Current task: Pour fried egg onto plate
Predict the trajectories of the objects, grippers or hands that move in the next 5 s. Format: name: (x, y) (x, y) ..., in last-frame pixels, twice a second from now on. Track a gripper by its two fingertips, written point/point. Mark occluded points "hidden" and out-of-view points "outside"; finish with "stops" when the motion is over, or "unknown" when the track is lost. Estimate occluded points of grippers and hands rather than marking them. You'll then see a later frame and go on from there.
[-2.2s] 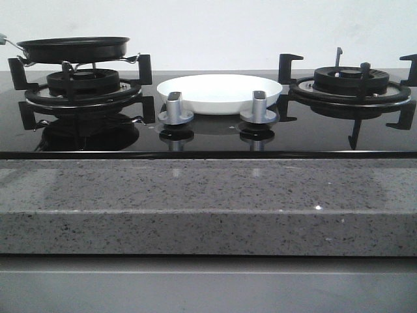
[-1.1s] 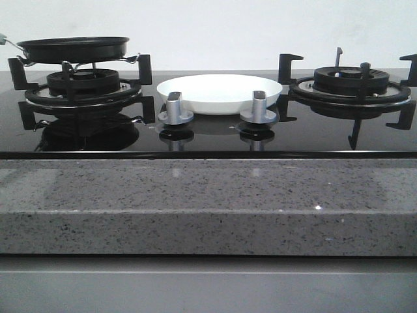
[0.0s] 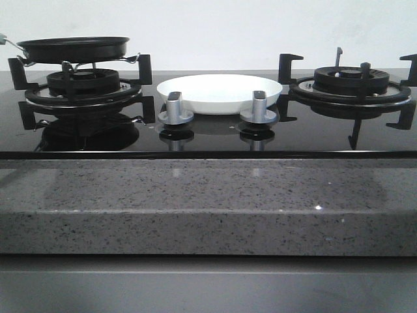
robot's right gripper: outside outside outside outside outside (300, 1)/(334, 10) (273, 47)/(301, 52) (270, 69)/(296, 75) (264, 80)/(289, 87) (270, 85)/(280, 88) (272, 85)/(274, 86)

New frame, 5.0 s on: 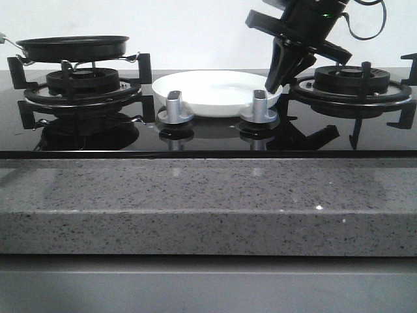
white plate: (217, 93) (215, 51) (214, 10) (215, 26) (217, 57) (218, 89) stops
robot's right gripper: (272, 85)/(274, 86) (264, 9)/(266, 10) outside (301, 36)/(303, 37) (293, 64)/(295, 65) stops

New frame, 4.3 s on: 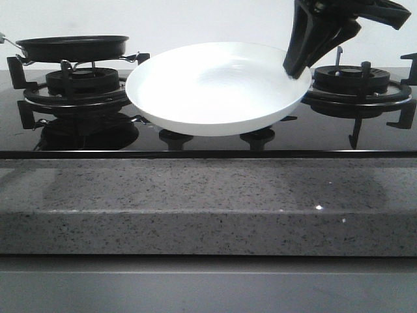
black frying pan: (72, 50) (72, 50) (72, 49) (73, 47) (75, 33) (80, 7) (127, 0) (161, 0) (164, 0) (162, 0) (116, 7)
fried egg: hidden hidden hidden hidden hidden hidden (160, 5) (165, 24) (175, 63) (187, 95) (187, 96)

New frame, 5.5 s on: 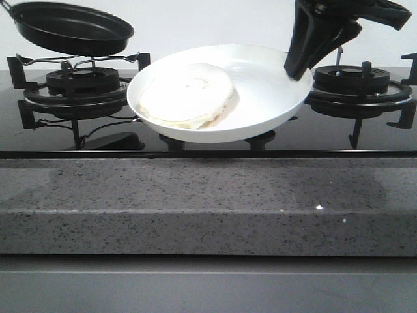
white plate: (220, 94) (220, 94) (220, 94) (220, 94) (220, 94) (220, 94) (220, 94) (219, 79) (218, 57) (219, 56) (216, 75)
black frying pan: (70, 29) (71, 38) (72, 48) stops
fried egg: (186, 96) (186, 96) (186, 96) (186, 96) (186, 96) (186, 96) (186, 96) (186, 82) (185, 60) (190, 58) (191, 73)
robot's right gripper: (294, 66)/(296, 66) (294, 66)/(296, 66) (294, 66)/(296, 66) (294, 66)/(296, 66) (294, 66)/(296, 66) (294, 66)/(296, 66) (294, 66)/(296, 66) (294, 66)/(296, 66) (293, 54)/(295, 54) (286, 30)/(288, 30) (269, 71)/(271, 72)

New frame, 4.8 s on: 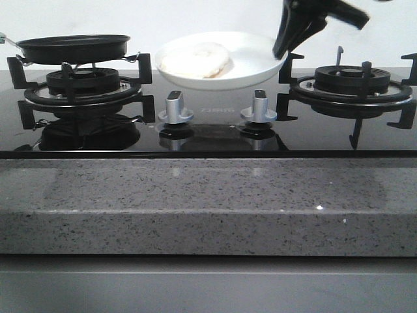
white plate: (221, 61) (211, 89) (210, 93) stops
fried egg: (194, 61) (187, 86) (186, 89) stops
robot's right gripper: (280, 48)/(281, 49) (268, 83)/(269, 83) (262, 45)/(276, 51) outside outside outside outside outside stops

